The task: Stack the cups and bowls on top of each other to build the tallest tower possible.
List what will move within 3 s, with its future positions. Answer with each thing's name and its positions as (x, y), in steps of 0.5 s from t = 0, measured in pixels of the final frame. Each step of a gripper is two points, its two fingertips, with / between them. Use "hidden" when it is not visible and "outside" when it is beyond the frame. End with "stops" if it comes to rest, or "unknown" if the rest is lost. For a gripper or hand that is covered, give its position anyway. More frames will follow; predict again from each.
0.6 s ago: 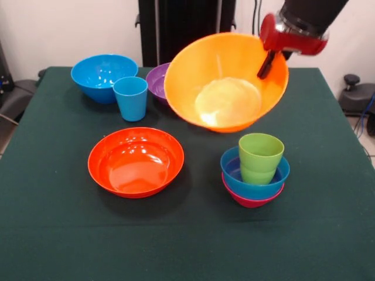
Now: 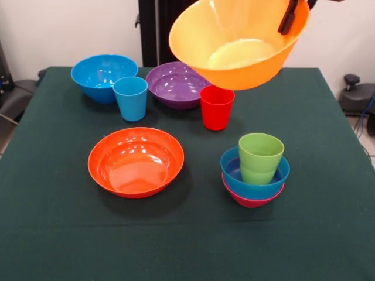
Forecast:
large orange bowl: (239, 40) (239, 68) (239, 93) (243, 109) (247, 116) (247, 114) (252, 115)
gripper: (289, 34)/(289, 34) (289, 65)/(289, 65) (288, 91)/(288, 91) (289, 106)/(289, 106) (294, 114)/(294, 114) (293, 116)/(293, 116) (296, 114)/(296, 114)

